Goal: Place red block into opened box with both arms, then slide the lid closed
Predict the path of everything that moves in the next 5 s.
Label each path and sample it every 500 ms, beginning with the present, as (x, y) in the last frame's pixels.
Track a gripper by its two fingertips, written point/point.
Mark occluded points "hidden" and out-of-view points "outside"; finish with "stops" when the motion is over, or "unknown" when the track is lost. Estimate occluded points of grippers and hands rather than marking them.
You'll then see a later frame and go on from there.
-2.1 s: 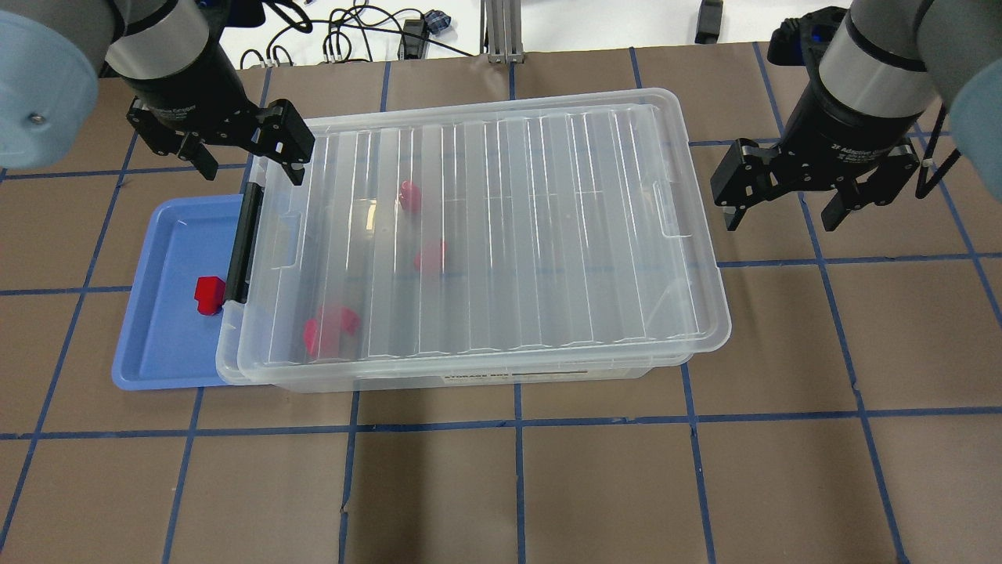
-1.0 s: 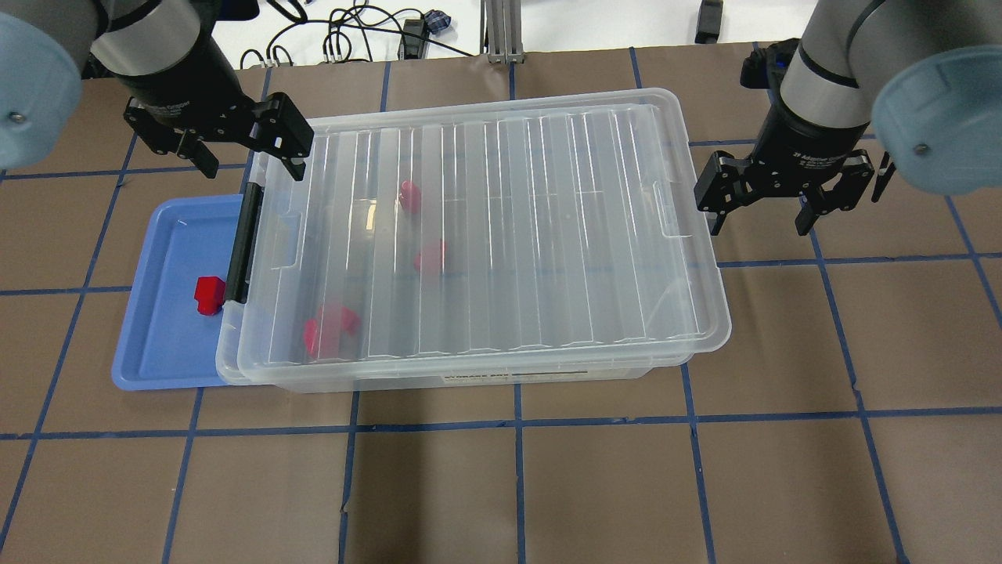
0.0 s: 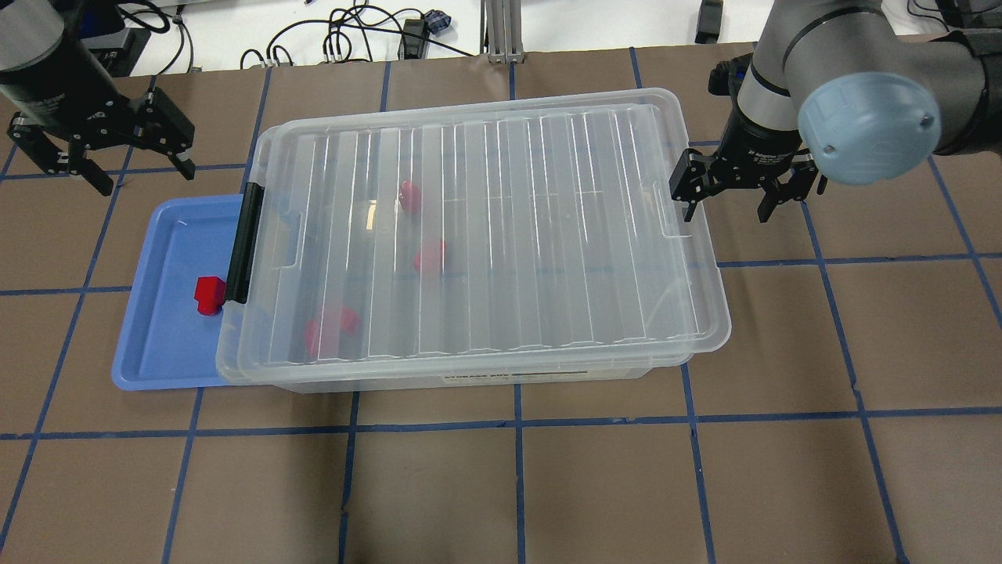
red block: (210, 295) (210, 295) (210, 295) (210, 295) (210, 295) (210, 295) (207, 291) (191, 269) (166, 195) (241, 181) (307, 207)
clear plastic lid: (479, 232) (479, 232) (483, 232) (505, 231) (543, 229) (568, 227) (596, 226) (622, 226) (628, 224) (637, 223) (640, 222)
robot's left gripper: (114, 191)/(190, 176) (100, 224)/(161, 214) (139, 265)/(187, 256) (171, 280)/(216, 274) (198, 278)/(244, 274) (195, 286)/(242, 283) (196, 300)/(230, 298) (189, 275)/(208, 274) (159, 197)/(181, 198) (236, 179)/(260, 179) (302, 212)/(326, 211)
robot's right gripper: (690, 216)/(758, 217) (687, 221)/(754, 222) (691, 223)/(758, 223) (713, 223)/(781, 219) (756, 219)/(825, 213) (783, 217)/(852, 209) (810, 216)/(880, 205) (837, 217)/(908, 207) (843, 215)/(912, 203) (851, 214)/(922, 201) (855, 213)/(926, 199)

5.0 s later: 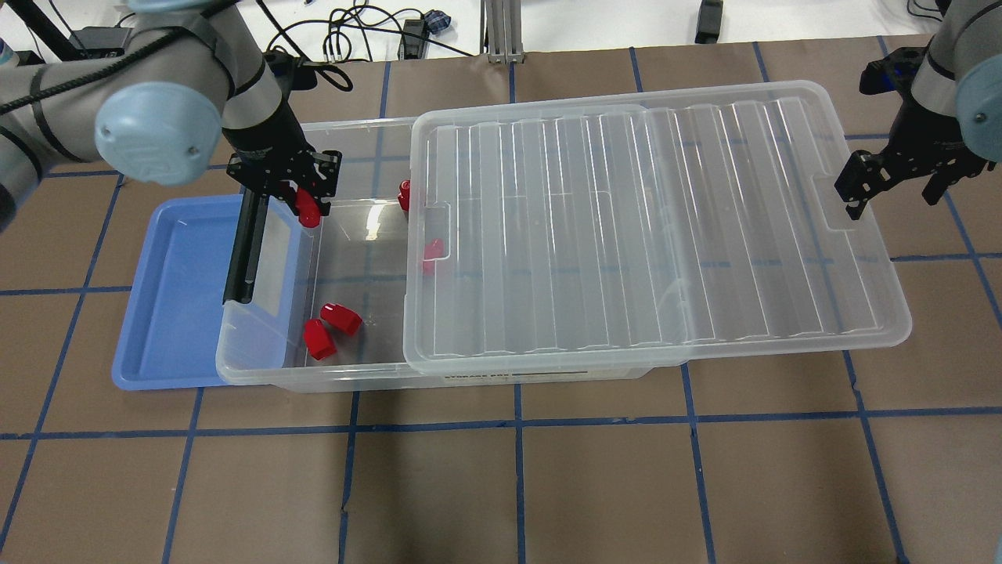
red block: (307, 207) (328, 239) (337, 258) (334, 267) (341, 275) stops
robot's left gripper: (302, 212)/(326, 211) (322, 243)/(344, 242) (336, 261)/(357, 261) (329, 269)/(350, 270) (325, 270)/(352, 271) (301, 241)/(358, 242) (270, 209)/(335, 211) (258, 181)/(332, 185) (252, 176)/(330, 178) (247, 177)/(328, 179) (248, 184)/(328, 186)
robot's right gripper: (855, 213)/(926, 199) (858, 210)/(930, 196) (873, 195)/(950, 181) (879, 192)/(960, 178) (877, 198)/(956, 184) (877, 199)/(956, 185) (876, 200)/(955, 186) (878, 202)/(957, 188) (907, 207)/(985, 198) (894, 212)/(970, 205) (864, 213)/(937, 203)

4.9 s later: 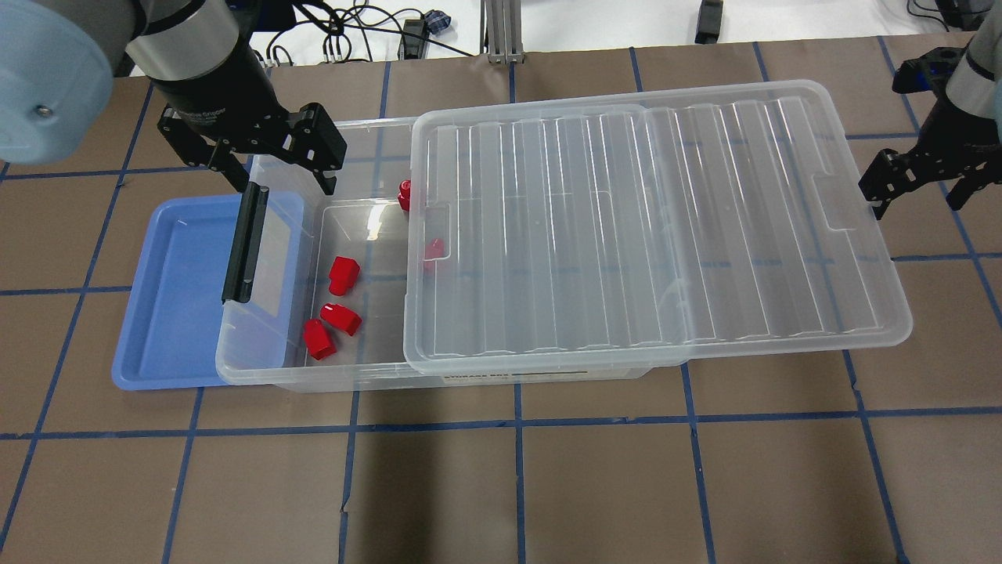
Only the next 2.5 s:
clear plastic lid: (642, 222) (601, 224) (548, 227) (499, 230) (478, 232) (473, 232)
robot's left gripper: (248, 185)/(328, 187) (250, 176)/(329, 178) (250, 168)/(328, 169) stops
robot's right gripper: (876, 213)/(949, 204) (834, 211)/(904, 202) (780, 208)/(849, 204) (729, 209)/(798, 209) (705, 211)/(773, 213) (708, 205)/(778, 205)

